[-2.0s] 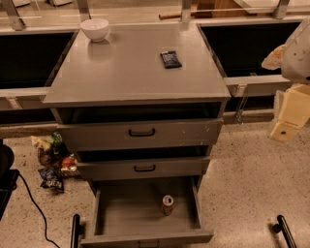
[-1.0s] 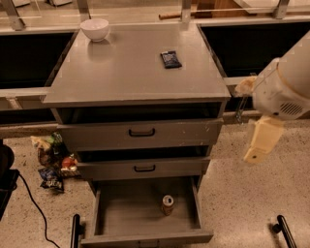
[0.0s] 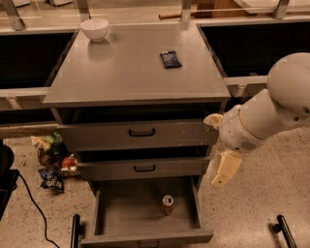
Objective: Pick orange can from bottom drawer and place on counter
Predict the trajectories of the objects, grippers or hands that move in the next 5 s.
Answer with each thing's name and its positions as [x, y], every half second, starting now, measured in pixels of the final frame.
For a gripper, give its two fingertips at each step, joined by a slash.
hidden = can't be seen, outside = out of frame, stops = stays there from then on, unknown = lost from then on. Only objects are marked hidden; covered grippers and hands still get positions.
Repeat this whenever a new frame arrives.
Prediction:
robot gripper: [216, 186]/[204, 121] [206, 196]/[201, 136] [196, 201]/[199, 148] [193, 205]/[198, 154] [191, 208]/[197, 158] [188, 209]/[195, 163] [185, 212]/[194, 170] [184, 214]/[193, 174] [183, 214]/[192, 175] [180, 216]/[192, 181] [176, 217]/[188, 185]

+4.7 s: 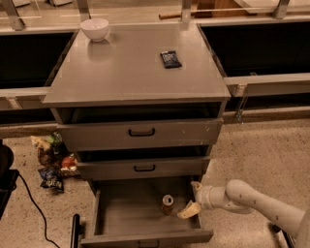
robot gripper: [179, 216]/[191, 183] [174, 218]/[187, 187] [170, 219]/[183, 189] [166, 219]/[180, 189] [163, 215]/[174, 191] [163, 210]/[170, 194] [165, 209]/[170, 193] [167, 210]/[171, 193] [166, 213]/[170, 195] [167, 215]/[169, 195] [168, 217]/[169, 195]

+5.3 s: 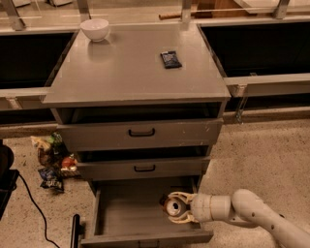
orange can: [171, 205] [170, 200] [169, 194] [167, 188] [165, 172] [163, 159] [163, 150] [165, 126] [168, 112] [168, 97] [159, 79]
robot gripper: [169, 218]/[169, 196] [169, 213]/[166, 189] [169, 208]/[164, 183] [167, 202]/[162, 176] [166, 188]/[159, 160] [165, 175]/[155, 146] [165, 166]/[155, 137] [168, 140]/[157, 111] [170, 124]/[161, 96] [170, 107]/[162, 81] [161, 87]/[153, 62]

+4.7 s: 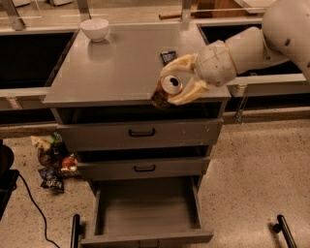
orange can: [167, 92] [156, 73] [151, 67] [145, 64] [131, 57] [129, 58] [126, 58] [125, 58] [125, 58] [126, 60] [126, 63]
robot gripper: [169, 101]/[161, 75] [158, 80]/[149, 55] [153, 73]/[145, 48] [145, 69]/[140, 45] [127, 61]/[128, 38] [124, 59]/[127, 39] [121, 57]/[125, 40] [119, 54]/[125, 40] [119, 52]/[125, 40] [118, 53]/[125, 42] [118, 57]/[125, 45]

